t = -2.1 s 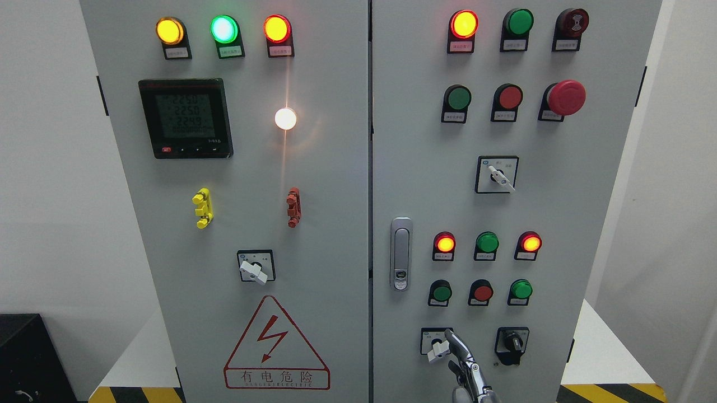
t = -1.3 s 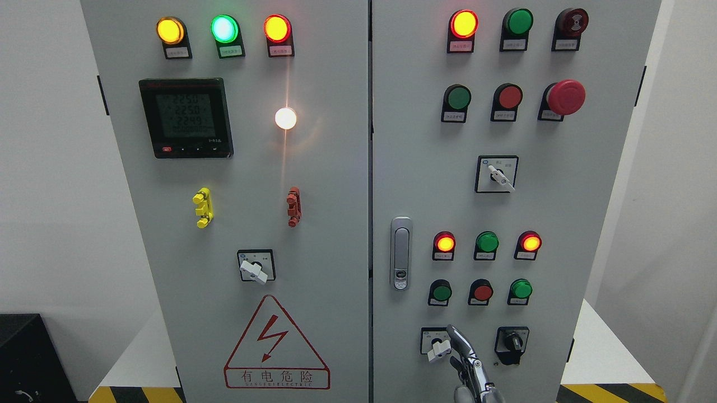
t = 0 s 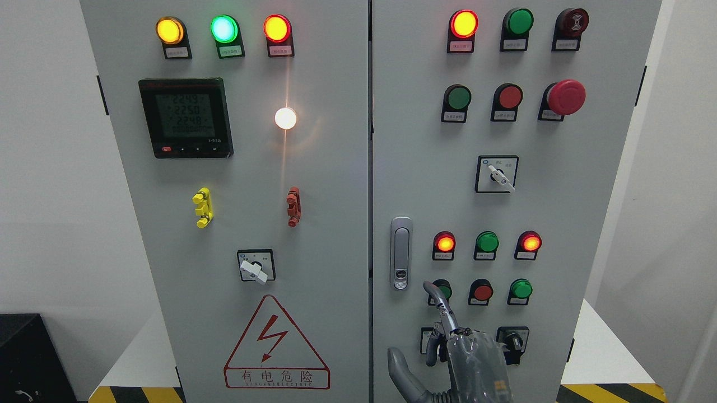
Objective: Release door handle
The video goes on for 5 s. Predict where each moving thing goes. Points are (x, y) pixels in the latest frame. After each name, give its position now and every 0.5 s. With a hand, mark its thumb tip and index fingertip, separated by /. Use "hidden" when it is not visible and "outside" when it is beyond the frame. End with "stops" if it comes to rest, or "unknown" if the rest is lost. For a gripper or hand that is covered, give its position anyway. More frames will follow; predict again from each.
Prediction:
five-fingered robot hand: (392, 350)/(426, 283) (388, 344)/(419, 278) (384, 343)/(411, 276) (380, 342)/(403, 275) stops

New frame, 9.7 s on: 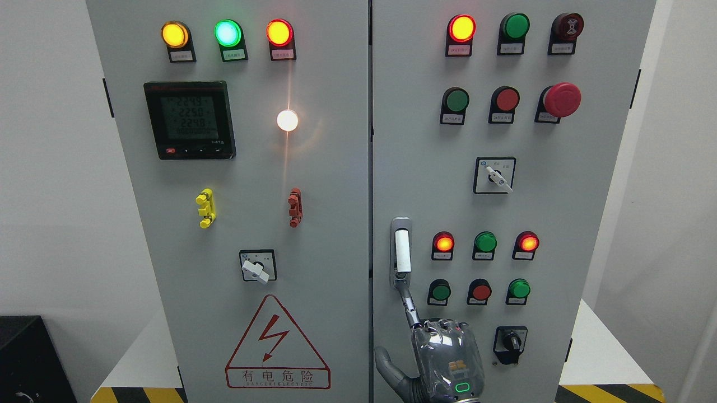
five-fingered robot hand: (379, 348)/(400, 280) (378, 347)/(400, 280) (378, 346)/(400, 280) (378, 346)/(400, 280) (379, 341)/(400, 280) (379, 335)/(399, 279) (380, 331)/(400, 278) (378, 329)/(400, 278) (379, 329)/(402, 290) (382, 326)/(406, 307) (383, 315)/(412, 308)

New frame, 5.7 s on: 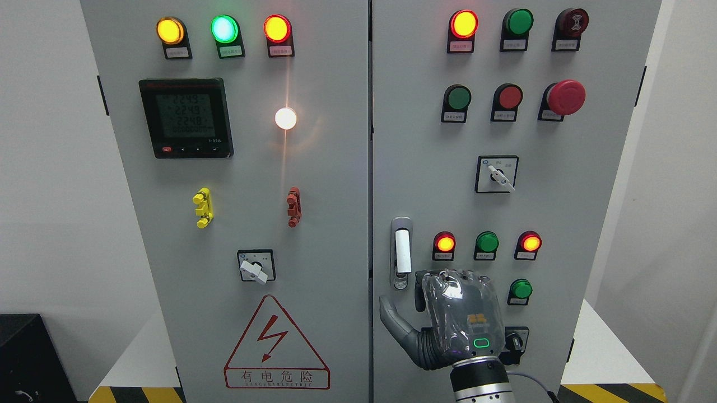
five-fingered robot hand: (384, 299)/(420, 309) (380, 284)/(420, 303) (380, 277)/(420, 294) (383, 273)/(422, 292) (387, 269)/(423, 289) (389, 268)/(424, 289) (390, 267)/(425, 288) (391, 265)/(426, 288) (393, 265)/(426, 287) stops

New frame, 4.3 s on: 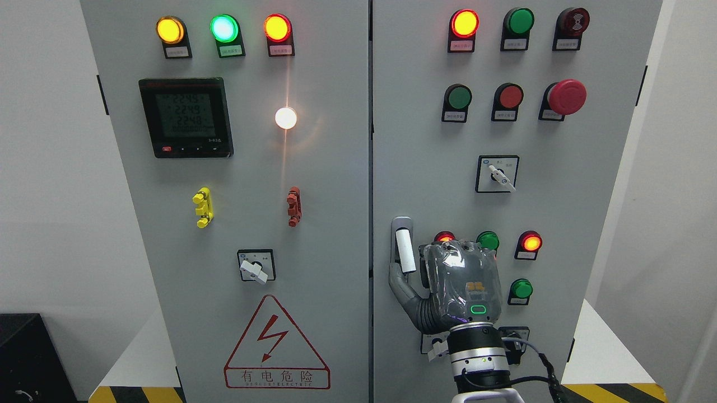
five-fingered robot hand: (394, 264)/(427, 287) (397, 264)/(429, 286) (400, 263)/(431, 286) (403, 263)/(434, 285) (406, 262)/(435, 285) (408, 261)/(437, 285) (411, 260)/(439, 284) (413, 259)/(442, 283) (414, 259)/(443, 282) stops

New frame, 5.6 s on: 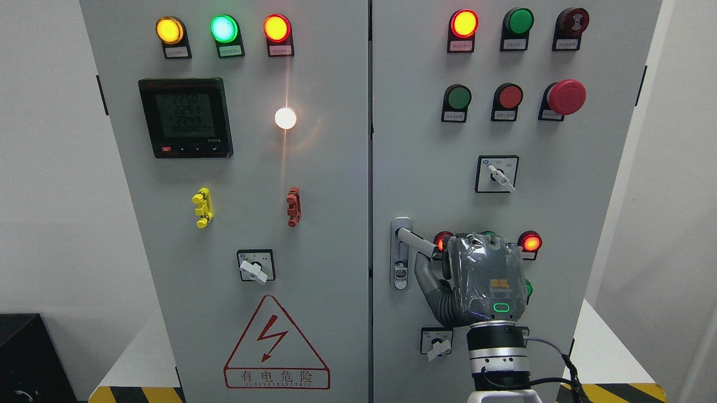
five-fingered robot hand: (421, 254)/(447, 278) (422, 253)/(448, 277) (423, 251)/(450, 275) (425, 250)/(451, 274) (426, 249)/(453, 273) (426, 250)/(453, 275) (427, 268)/(451, 277) (428, 286)/(450, 278) (429, 304)/(449, 280) (459, 314)/(484, 263) (484, 321)/(512, 250)

